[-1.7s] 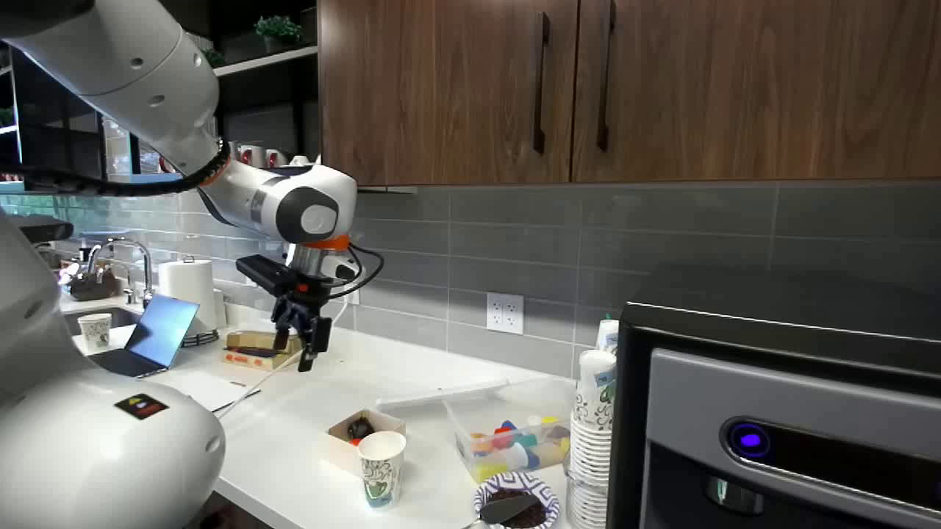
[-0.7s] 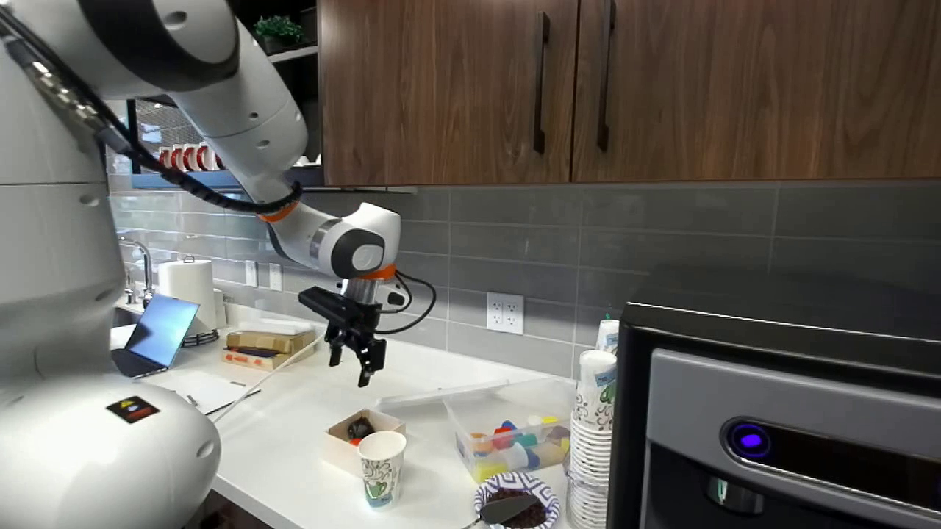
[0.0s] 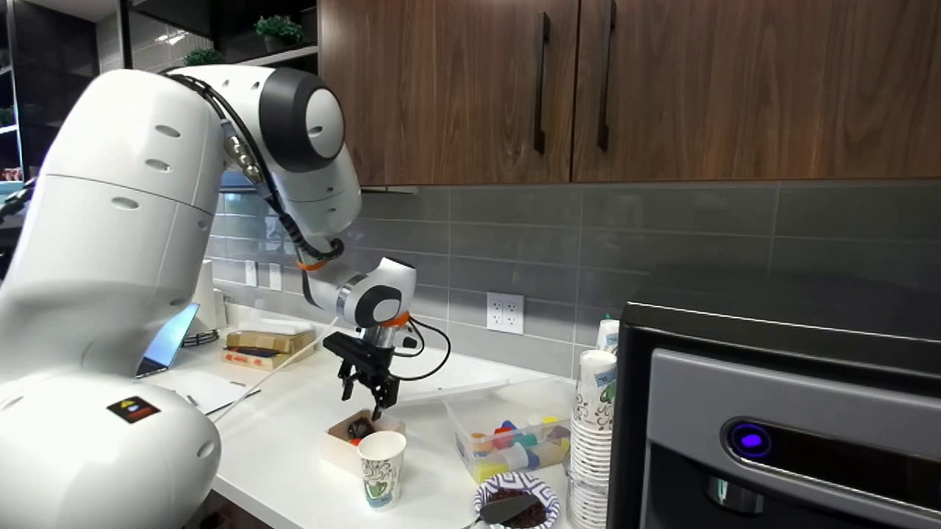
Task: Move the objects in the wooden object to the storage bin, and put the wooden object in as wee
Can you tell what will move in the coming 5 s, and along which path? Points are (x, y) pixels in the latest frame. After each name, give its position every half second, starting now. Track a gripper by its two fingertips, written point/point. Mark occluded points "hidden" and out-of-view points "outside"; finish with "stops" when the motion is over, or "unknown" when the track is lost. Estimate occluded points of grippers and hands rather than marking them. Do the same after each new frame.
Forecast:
small black bottle: (360, 431) (360, 431) (360, 431) (359, 428) (361, 411) (385, 384) (448, 365) (495, 370) (498, 399) (476, 439) (476, 439)
gripper: (376, 418)/(348, 400) (380, 429)/(353, 411) (378, 437)/(357, 422) (371, 432)/(361, 424) (364, 414)/(356, 408) (385, 382)/(378, 377) (457, 361)/(451, 355) (506, 367)/(498, 362) (515, 388)/(504, 382) (509, 387)/(482, 375) (430, 367)/(401, 357)

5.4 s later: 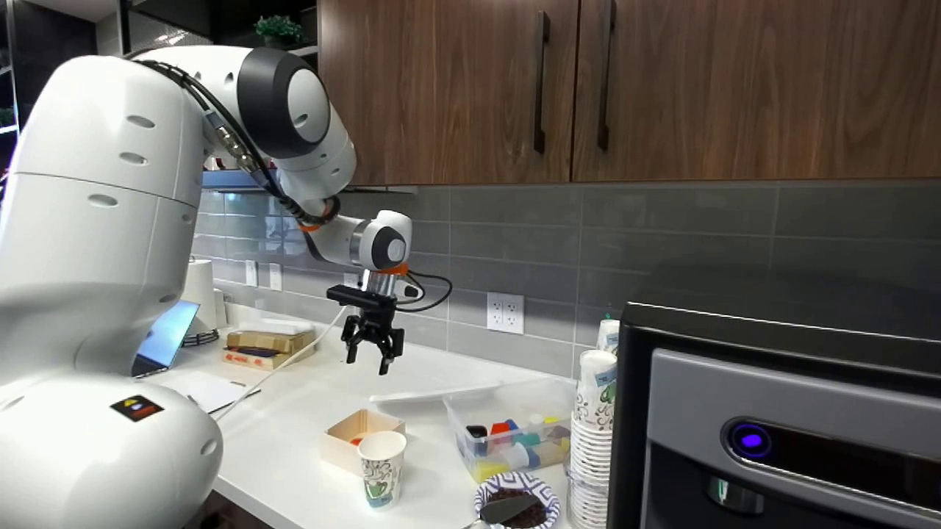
small red bottle: (359, 445) (359, 445) (359, 445) (359, 445) (356, 444) (355, 439) (368, 401) (418, 363) (478, 360) (503, 376) (500, 410)
gripper: (384, 374)/(354, 364) (374, 408)/(344, 395) (373, 434)/(344, 421) (375, 443)/(347, 429) (368, 450)/(346, 439) (362, 448)/(351, 442) (371, 406)/(361, 401) (418, 355)/(410, 352) (489, 361)/(481, 358) (510, 376)/(499, 373) (510, 379)/(484, 372)

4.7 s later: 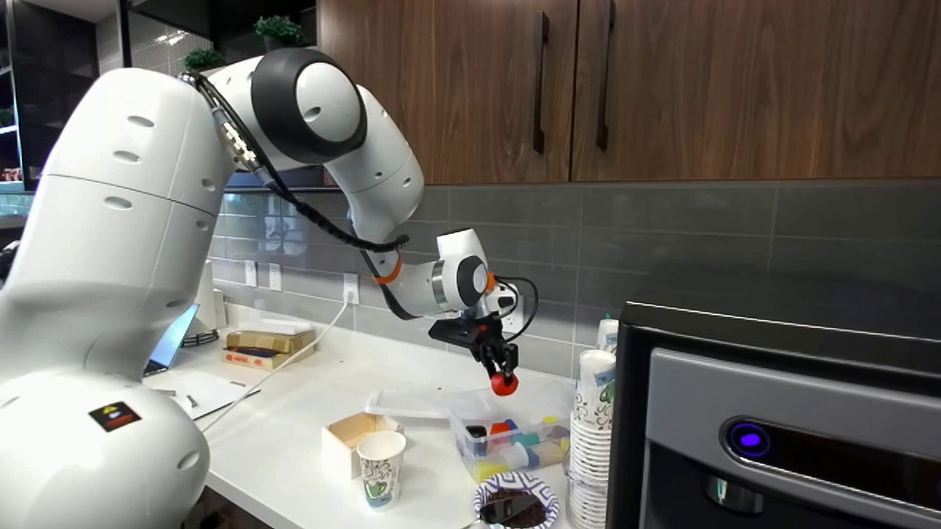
small red bottle: (504, 382) (498, 424) (496, 444) stops
light wooden box: (362, 444) (362, 444) (362, 444) (362, 444) (360, 443) (358, 441) (355, 438) (349, 423) (358, 394) (396, 364) (437, 362)
gripper: (510, 382)/(496, 377) (501, 373)/(472, 365) (441, 371)/(412, 363) (417, 407)/(390, 396) (400, 435)/(377, 419) (399, 449)/(380, 436) (390, 450)/(384, 446) (378, 440)/(376, 439) (386, 407)/(383, 405) (435, 362)/(433, 360) (487, 355)/(484, 353)

